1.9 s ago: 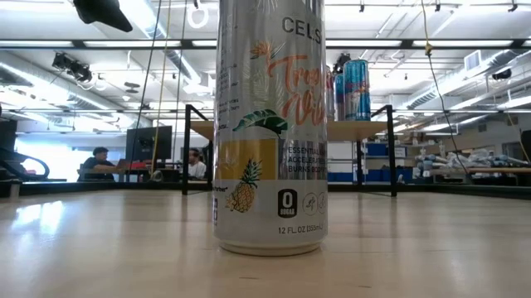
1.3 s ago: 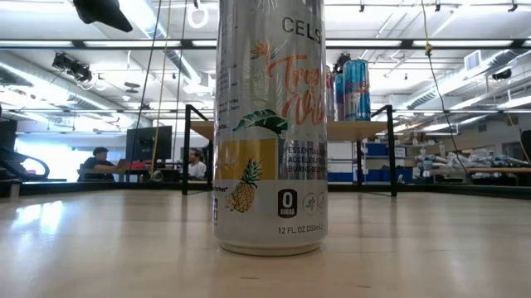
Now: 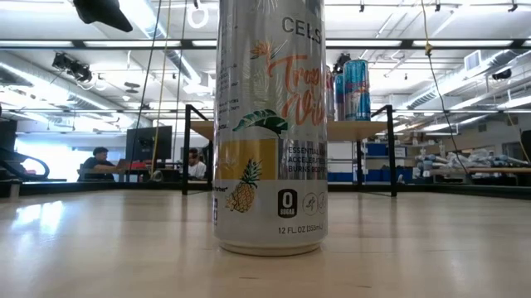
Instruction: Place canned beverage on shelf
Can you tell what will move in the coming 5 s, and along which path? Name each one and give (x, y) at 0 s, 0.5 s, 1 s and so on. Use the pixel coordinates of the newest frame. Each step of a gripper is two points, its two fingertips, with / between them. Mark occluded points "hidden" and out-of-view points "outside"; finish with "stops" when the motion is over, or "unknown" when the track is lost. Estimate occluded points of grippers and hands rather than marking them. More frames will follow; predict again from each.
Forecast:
Celsius Peach Vibe can with pink lettering: hidden hidden hidden (445, 85) (363, 51) hidden hidden hidden hidden hidden hidden
robot's left gripper: (131, 30)/outside (131, 30)/outside (131, 30)/outside (131, 30)/outside (130, 30)/outside (154, 15)/outside (205, 28)/outside (233, 56)/(235, 33) (252, 73)/(254, 57) (262, 88)/(266, 75) (261, 89)/(266, 75)
robot's right gripper: outside outside outside (441, 6)/(431, 49) outside/(352, 19) outside/(317, 12) outside/(300, 15) (281, 11)/(287, 26) (287, 25)/(291, 39) (285, 42)/(288, 54) (277, 53)/(281, 64)

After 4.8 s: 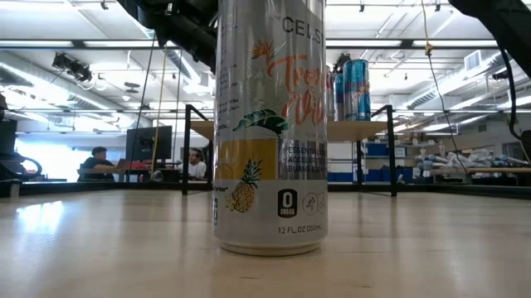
robot's left gripper: (261, 89)/(266, 75) (260, 90)/(265, 76) (261, 90)/(266, 76) (258, 94)/(263, 80) (240, 94)/(245, 82) (234, 83)/(238, 69) (233, 84)/(238, 70) (232, 85)/(237, 71) (223, 83)/(225, 69) (223, 73)/(226, 57) (222, 73)/(226, 57)
robot's right gripper: (278, 51)/(283, 62) (274, 54)/(279, 64) (269, 54)/(275, 64) (269, 61)/(277, 70) (264, 55)/(273, 68) (264, 56)/(273, 68) (262, 55)/(272, 68) (262, 39)/(274, 55) (263, 42)/(277, 57) (273, 47)/(286, 60) (273, 49)/(284, 61)

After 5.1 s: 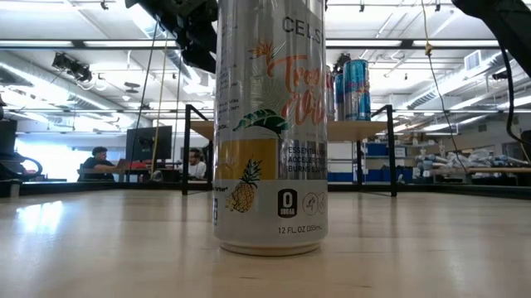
robot's left gripper: (222, 73)/(226, 57) (223, 73)/(225, 57) (219, 73)/(222, 58) (200, 55)/(202, 33) (177, 39)/(174, 10) (175, 39)/(173, 8) (175, 40)/(176, 9) outside outside outside outside
robot's right gripper: (273, 50)/(284, 61) (267, 52)/(278, 63) (269, 29)/(277, 44) (276, 16)/(282, 32) outside/(279, 22) outside outside outside outside outside/(289, 0) outside/(298, 14)

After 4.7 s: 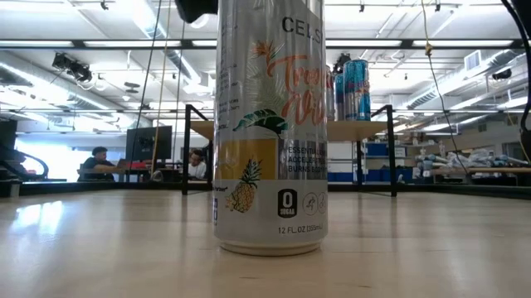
Celsius Tropical Vibe can with pineapple print: (270, 123) (270, 123) (270, 123) (270, 123) (270, 123) (270, 123) (270, 122) (261, 117) (232, 93) (207, 64) (210, 60)
robot's left gripper: (245, 9)/outside outside outside outside (254, 39)/outside (265, 64)/outside (264, 75)/outside (263, 74)/(274, 22) (232, 79)/(229, 44) (214, 25)/outside (215, 38)/(207, 20)
robot's right gripper: outside/(293, 6) outside/(299, 16) outside/(306, 18) outside/(307, 18) outside/(308, 19) outside/(309, 18) outside/(309, 19) outside/(309, 19) (316, 1)/(313, 21) outside/(316, 15) outside/(319, 9)

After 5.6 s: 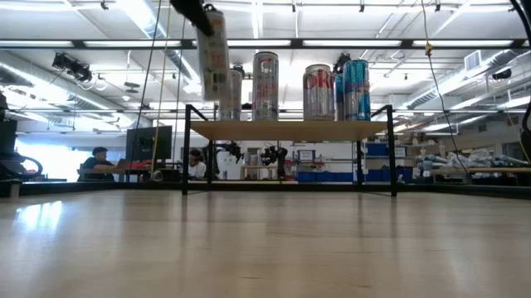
Celsius Tropical Vibe can with pineapple print: (213, 55) (217, 33) (220, 57) (222, 74) (223, 77) (223, 81) (224, 85) (226, 86) stops
robot's left gripper: (217, 46)/(209, 37) (221, 15)/(210, 5) (224, 52)/(213, 44) (228, 62)/(216, 54) (227, 62)/(216, 53) (229, 74)/(218, 66) (229, 77)/(220, 69) (234, 76)/(224, 69) (239, 59)/(230, 54) (235, 31)/(229, 23) (226, 26)/(218, 9)

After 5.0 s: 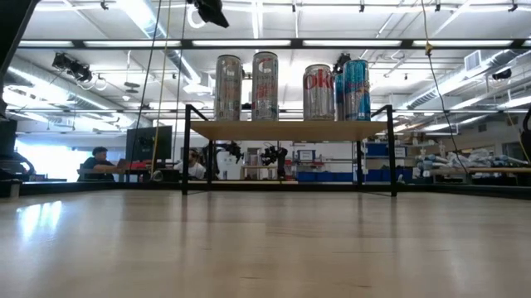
robot's left gripper: (226, 26)/(218, 9) (210, 11)/outside (189, 9)/outside (179, 13)/outside (179, 35)/(160, 14) (176, 46)/(148, 26) (167, 83)/(137, 67) (159, 105)/(128, 91) (158, 109)/(126, 94) (153, 118)/(121, 104) (151, 126)/(121, 111)
robot's right gripper: outside outside outside outside outside/(387, 10) (417, 34)/(391, 56) (456, 42)/(412, 64) (505, 49)/(441, 74) (516, 64)/(449, 88) (521, 69)/(452, 93) (521, 77)/(454, 102)

